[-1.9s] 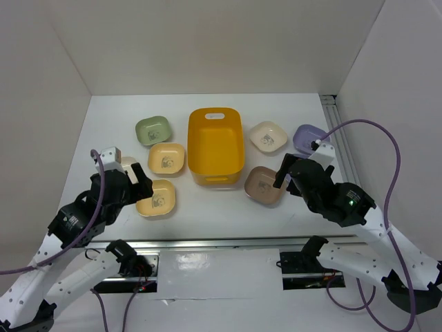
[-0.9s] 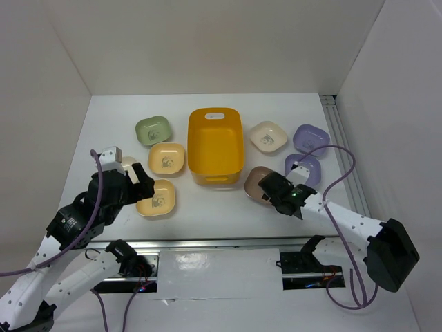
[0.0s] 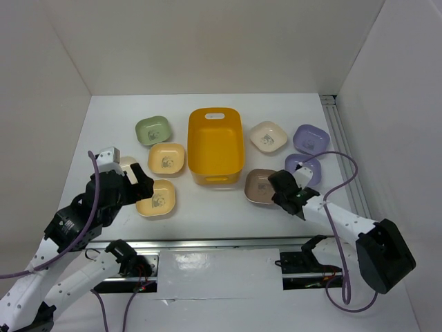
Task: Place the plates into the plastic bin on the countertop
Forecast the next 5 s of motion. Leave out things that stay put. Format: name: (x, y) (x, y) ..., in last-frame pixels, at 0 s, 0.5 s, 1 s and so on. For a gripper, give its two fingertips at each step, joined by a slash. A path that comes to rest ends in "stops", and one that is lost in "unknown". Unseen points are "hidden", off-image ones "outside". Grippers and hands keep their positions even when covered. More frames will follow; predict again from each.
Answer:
brown plate: (263, 187) (264, 182) (255, 151) (222, 132) (213, 135) (216, 142) stops
cream plate: (268, 137) (268, 137) (268, 137) (268, 137) (268, 137) (268, 137) (268, 137) (268, 137) (268, 137) (264, 134) (259, 110)
robot's right gripper: (280, 197)/(280, 197) (285, 193)/(285, 193) (275, 159)/(275, 159) (237, 133)/(237, 133) (232, 140)/(232, 140) (219, 134)/(233, 137) (259, 107)/(279, 115) (273, 142)/(289, 149) (271, 150)/(282, 154) (276, 143)/(276, 143) (277, 112)/(277, 112)

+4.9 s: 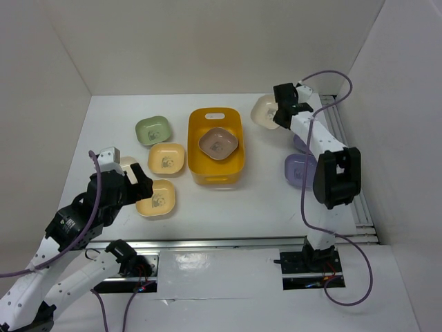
cream plate: (269, 112) (219, 102) (203, 118) (209, 131) (214, 136) (218, 143) stops
yellow plate: (155, 198) (155, 198) (155, 198) (155, 198) (155, 198) (155, 198) (155, 198) (155, 199) (153, 208) (151, 212) (174, 170)
robot's left gripper: (126, 185)/(151, 180) (127, 185)/(152, 180) (127, 185)/(152, 180) (126, 185)/(151, 180) (126, 185)/(151, 180) (128, 185)/(153, 179) (149, 204)/(172, 197) (163, 208)/(182, 204) (173, 210)/(175, 209) (169, 216)/(171, 215) (181, 181)/(182, 181)
robot's right gripper: (284, 122)/(284, 122) (241, 107)/(241, 107) (221, 129)/(221, 129) (225, 140)/(225, 140) (228, 143)/(229, 144) (208, 130)/(228, 139) (214, 133)/(238, 137) (219, 155)/(242, 155) (219, 155)/(242, 154) (224, 151)/(248, 152) (243, 142)/(269, 146)

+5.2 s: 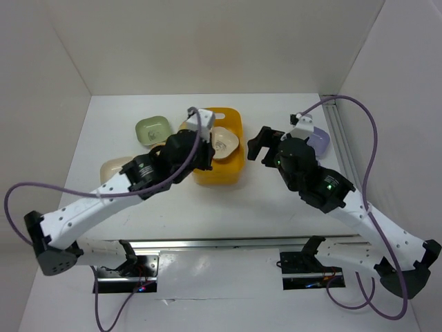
yellow plate: (193, 136) (218, 112) (218, 131) (219, 141) stops
purple plate: hidden (303, 170) (303, 170) (303, 170) (303, 170) (303, 170) (297, 171) (286, 167) (256, 122) (224, 124) (214, 131)
robot's left gripper: (213, 150)/(214, 150) (231, 125)/(232, 125) (227, 142)/(228, 142) (220, 134)/(234, 145) (175, 124)/(201, 127) (132, 170)/(158, 167) (133, 182)/(159, 179) stops
robot's right gripper: (250, 141)/(276, 146) (275, 132)/(300, 139) (285, 130)/(310, 139) (280, 132)/(306, 140) (265, 154)/(289, 160) (275, 161)/(295, 167) (280, 168)/(282, 169) (269, 160)/(269, 160) (244, 106)/(244, 106) (207, 117)/(207, 117) (202, 119)/(204, 119)

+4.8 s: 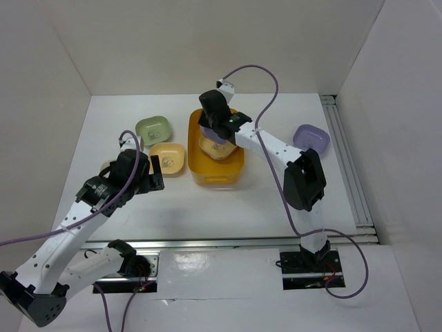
purple plate: (216, 128) (211, 134) (218, 142) stops
cream plate: (119, 174) (119, 174) (119, 174) (119, 174) (121, 175) (117, 183) (116, 177) (158, 140) (201, 127) (213, 140) (217, 137)
robot's left gripper: (135, 182)/(160, 179) (135, 182)/(160, 179) (132, 185)/(157, 179) (127, 189)/(146, 175) (126, 177)/(141, 162) (129, 178)/(137, 168) (117, 178)/(117, 178) (165, 108)/(165, 108) (224, 114)/(224, 114) (224, 125)/(224, 125) (221, 124)/(228, 114)
robot's right gripper: (203, 117)/(203, 117) (193, 117)/(210, 122) (186, 114)/(210, 118) (216, 142)/(241, 140) (216, 156)/(239, 151) (212, 162)/(235, 156) (213, 162)/(236, 156) (249, 162)/(273, 166) (274, 158)/(298, 166) (271, 162)/(295, 168) (267, 165)/(292, 170)

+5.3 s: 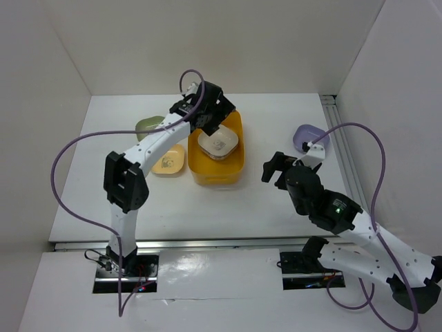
purple plate: (311, 140) (311, 140) (311, 140) (315, 141) (267, 124) (228, 120) (219, 136) (218, 140) stops
yellow plate: (166, 158) (166, 158) (166, 158) (166, 158) (166, 158) (166, 158) (166, 158) (166, 158) (163, 157) (164, 144) (208, 115)
robot's left gripper: (218, 127)/(233, 110) (161, 141)/(180, 126) (156, 170)/(179, 163) (148, 176)/(172, 171) (139, 187)/(163, 179) (144, 192)/(166, 181) (135, 180)/(154, 166) (143, 181)/(160, 168) (149, 173)/(150, 172) (139, 156)/(139, 156) (196, 120)/(196, 120)
robot's right gripper: (265, 163)/(290, 169) (275, 150)/(297, 158) (284, 128)/(303, 134) (300, 138)/(300, 138) (252, 123)/(252, 123) (210, 131)/(210, 131) (200, 146)/(215, 134) (190, 151)/(211, 134) (197, 160)/(220, 143) (206, 154)/(233, 144) (261, 134)/(288, 140)

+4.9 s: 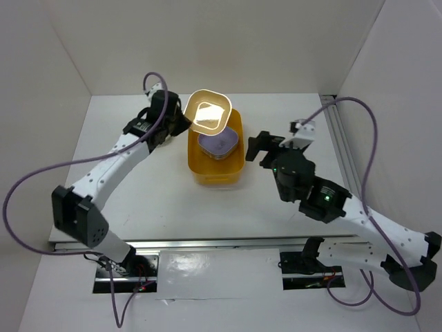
yellow plate: (207, 112) (211, 128) (217, 138) (218, 139) (218, 139) (218, 139) (218, 139) (218, 139) (218, 139) hidden hidden
green plate: (153, 131) (153, 131) (153, 131) (153, 131) (153, 131) (149, 126) (157, 86) (205, 113) (219, 114) (218, 131) (218, 138)
robot's left gripper: (189, 122)/(189, 122) (198, 131)/(198, 131) (175, 123)/(195, 114) (127, 130)/(142, 116) (132, 142)/(140, 134) (138, 138)/(138, 138) (147, 101)/(147, 101) (199, 133)/(199, 133) (208, 129)/(208, 129) (203, 140)/(214, 126) (168, 149)/(187, 136)
robot's right gripper: (251, 137)/(279, 141) (266, 139)/(293, 145) (260, 143)/(287, 147) (244, 157)/(270, 152) (241, 160)/(267, 153) (242, 160)/(268, 153) (245, 157)/(271, 154) (267, 153)/(292, 156) (268, 156)/(292, 160) (266, 159)/(290, 162) (266, 163)/(292, 165)

